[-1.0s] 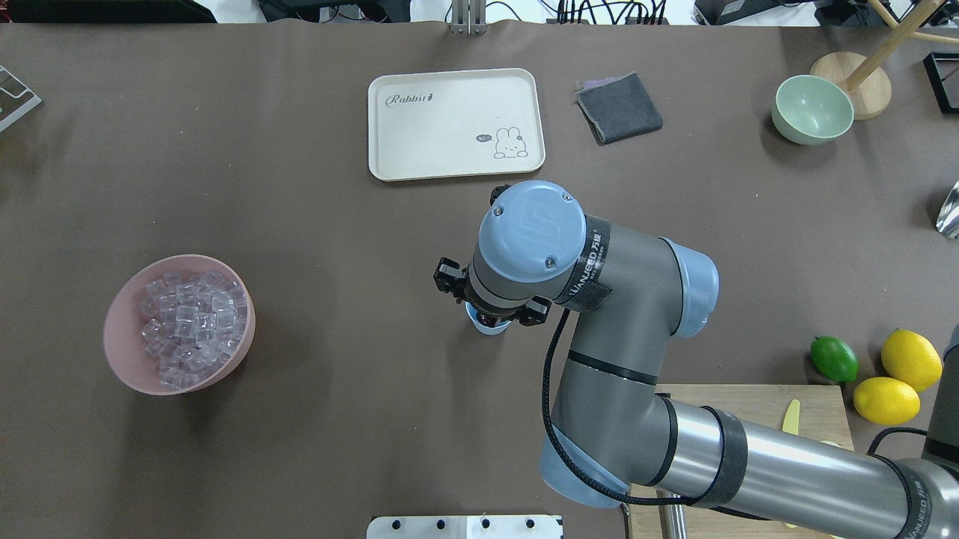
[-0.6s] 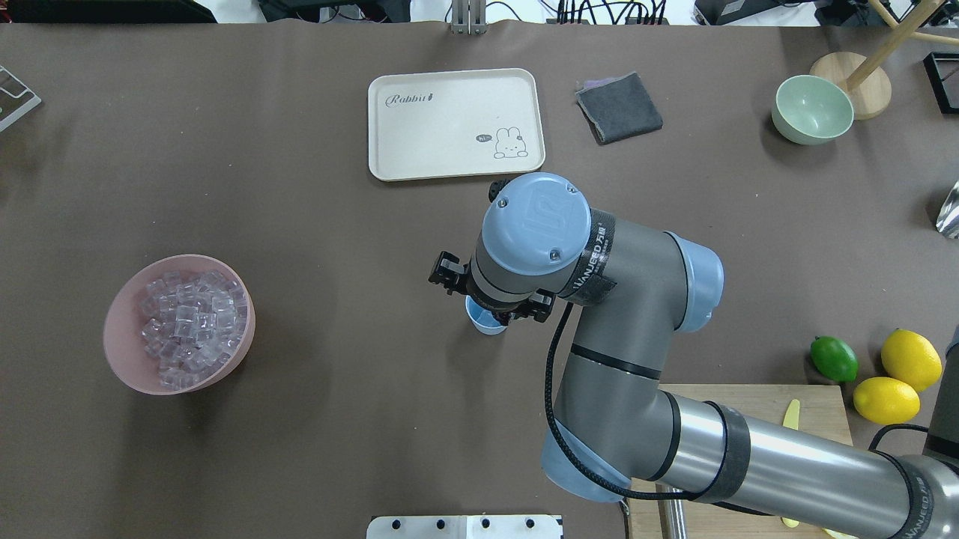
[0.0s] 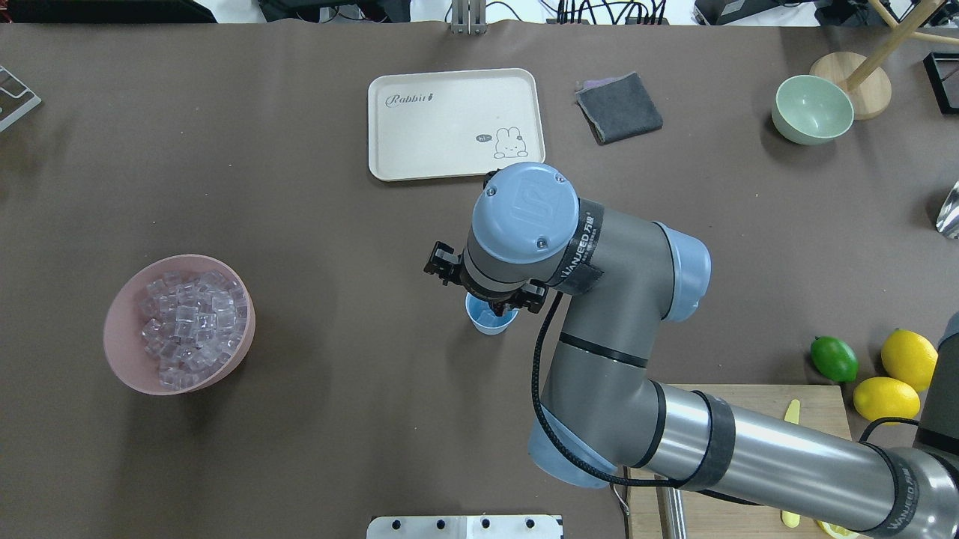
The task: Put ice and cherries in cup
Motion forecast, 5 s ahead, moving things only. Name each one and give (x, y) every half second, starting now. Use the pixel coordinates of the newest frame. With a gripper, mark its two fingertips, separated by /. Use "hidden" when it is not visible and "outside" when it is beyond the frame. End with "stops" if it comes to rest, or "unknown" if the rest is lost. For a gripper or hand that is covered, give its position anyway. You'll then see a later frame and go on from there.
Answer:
robot's right gripper: (449, 279)/(509, 301) (447, 274)/(504, 296) (458, 251)/(515, 273) (567, 201)/(633, 215) (755, 170)/(827, 167) outside outside outside outside stops

